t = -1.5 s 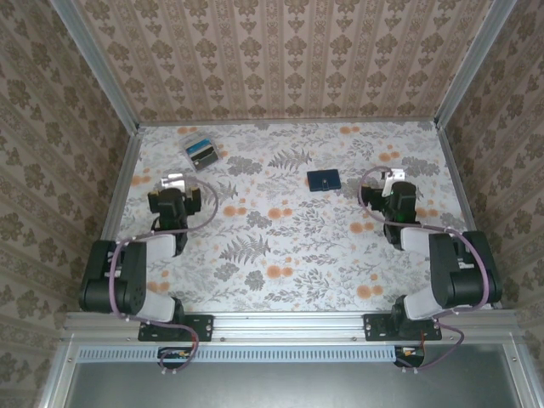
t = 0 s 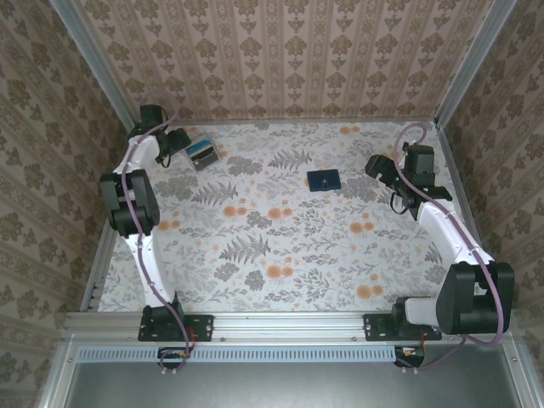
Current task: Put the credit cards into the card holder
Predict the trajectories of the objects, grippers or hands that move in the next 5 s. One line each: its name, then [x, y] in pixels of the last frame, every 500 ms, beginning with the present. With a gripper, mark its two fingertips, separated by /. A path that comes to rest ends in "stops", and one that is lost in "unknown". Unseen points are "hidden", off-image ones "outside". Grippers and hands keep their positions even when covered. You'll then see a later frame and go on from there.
clear card stand with credit cards: [200, 151] [201, 152] [212, 156] [240, 163] [243, 164] [246, 165] [246, 165] [256, 167] [268, 169] stops
robot's left gripper: [166, 154]/[184, 143] [173, 155]/[187, 144] [186, 162]/[198, 150] [225, 179]/[239, 166] [217, 173]/[235, 158] [218, 163]/[233, 158] [222, 170]/[233, 166] [238, 172]/[242, 170] [251, 177]/[259, 175] [238, 163]/[251, 159] [211, 179]/[227, 174]
robot's right gripper: [373, 163]/[396, 175] [368, 164]/[391, 176] [361, 167]/[384, 178] [351, 170]/[374, 181] [333, 174]/[352, 188] [337, 174]/[353, 192] [336, 174]/[351, 192] [332, 173]/[344, 190] [327, 173]/[335, 191] [323, 177]/[333, 189] [320, 179]/[335, 182]

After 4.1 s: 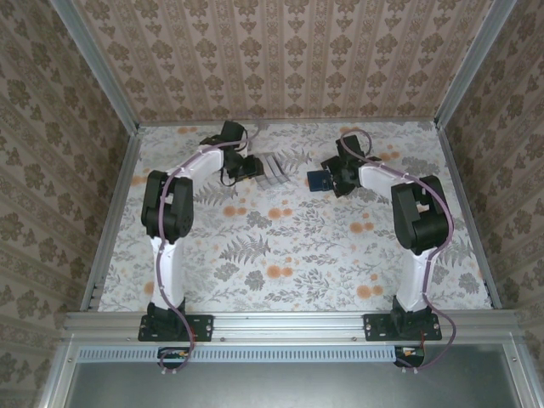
navy blue card holder: [324, 180] [324, 180] [324, 180] [317, 193] [301, 226] [295, 240] [295, 240] [297, 240] [296, 240] [297, 232] [298, 225]
robot's left gripper: [251, 177]/[260, 174] [234, 164]/[247, 160] [207, 180]/[223, 175] [203, 186]/[220, 181] [209, 208]/[227, 203] [245, 224]/[261, 224] [276, 228]/[288, 229] [282, 236]/[290, 236] [286, 240]/[293, 240] [287, 234]/[288, 234] [291, 225]/[292, 224]
robot's right gripper: [326, 170]/[334, 188] [323, 179]/[335, 190] [321, 182]/[334, 184] [323, 187]/[329, 186] [304, 225]/[310, 222] [316, 227]/[328, 224] [324, 235]/[334, 243] [311, 234]/[319, 242] [303, 231]/[308, 236] stops

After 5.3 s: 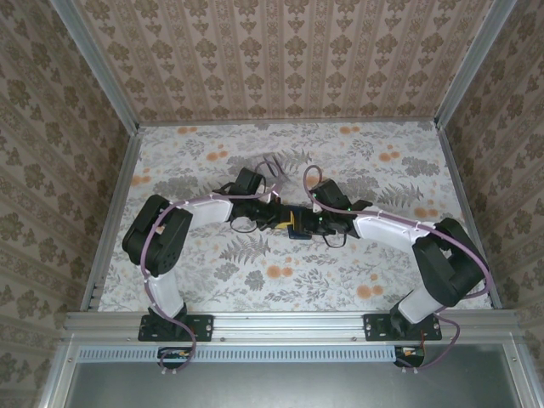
navy blue card holder: [300, 223] [301, 224] [298, 229] [295, 234] [291, 232] [286, 233] [282, 233] [280, 233] [281, 232] [280, 234] [276, 235]
robot's left gripper: [292, 223]/[293, 223] [293, 224]/[294, 223] [284, 226]/[287, 224] [278, 222]/[288, 217] [280, 221]/[291, 215] [278, 225]/[289, 219] [276, 227]/[288, 220] [274, 221]/[281, 216] [272, 220]/[276, 218] [273, 220]/[273, 220] [266, 221]/[266, 221]
robot's right gripper: [296, 226]/[306, 227] [301, 220]/[309, 220] [313, 223]/[313, 223] [308, 220]/[309, 220] [298, 215]/[299, 215] [290, 216]/[290, 216] [287, 215]/[287, 216] [289, 213]/[289, 213] [297, 214]/[297, 214] [296, 225]/[303, 225] [284, 226]/[293, 227]

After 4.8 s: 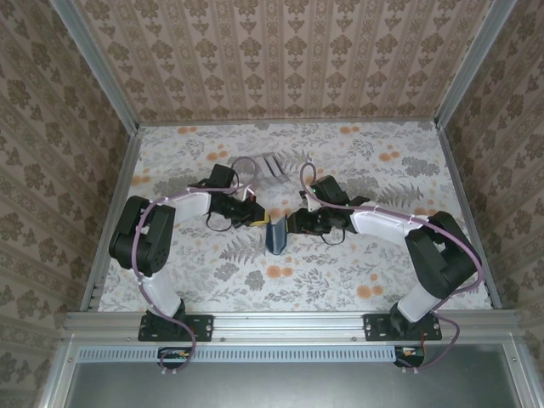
navy blue card holder: [277, 235] [275, 236] [275, 236] [274, 236] [275, 236] [276, 236] [281, 238] [283, 238] [287, 239] stops
robot's left gripper: [267, 221]/[267, 221] [266, 222]/[266, 222] [266, 222]/[266, 221] [263, 223]/[263, 223] [264, 224]/[264, 224] [265, 222]/[265, 222] [275, 228]/[275, 228] [277, 222]/[277, 222] [277, 224]/[277, 224] stops
robot's right gripper: [288, 228]/[297, 229] [278, 225]/[290, 226] [280, 226]/[285, 227] [281, 226]/[284, 227] [282, 228]/[289, 229] [275, 227]/[286, 229] [275, 231]/[287, 235] [279, 235]/[290, 239] [286, 240]/[293, 242] [287, 237]/[294, 239] [287, 235]/[296, 238]

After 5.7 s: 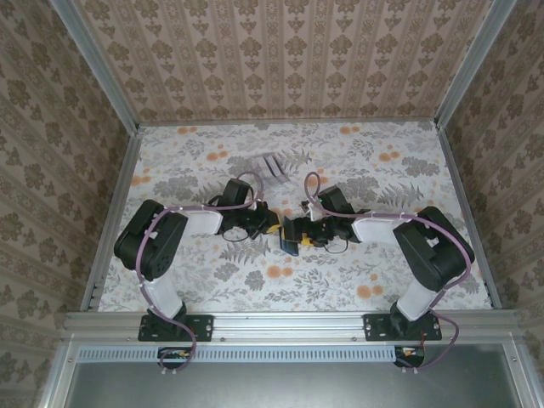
robot's right gripper: [282, 237]/[297, 241] [281, 237]/[291, 239] [285, 236]/[290, 238] [311, 229]/[321, 233] [309, 221]/[322, 223] [284, 236]/[298, 240] [284, 238]/[294, 240] [289, 236]/[298, 239] [290, 235]/[296, 237] [287, 235]/[292, 236] [286, 237]/[290, 238]

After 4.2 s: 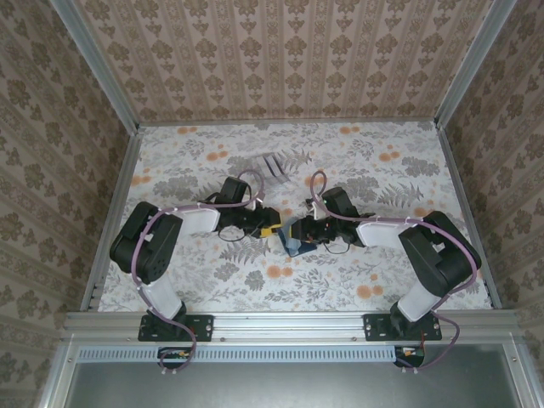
robot's right gripper: [289, 234]/[294, 236] [285, 236]/[290, 237] [287, 237]/[291, 238] [300, 229]/[311, 231] [281, 237]/[294, 237] [281, 238]/[292, 240] [280, 239]/[291, 241] [284, 240]/[293, 242] [304, 238]/[314, 240] [306, 226]/[318, 227] [297, 245]/[305, 245]

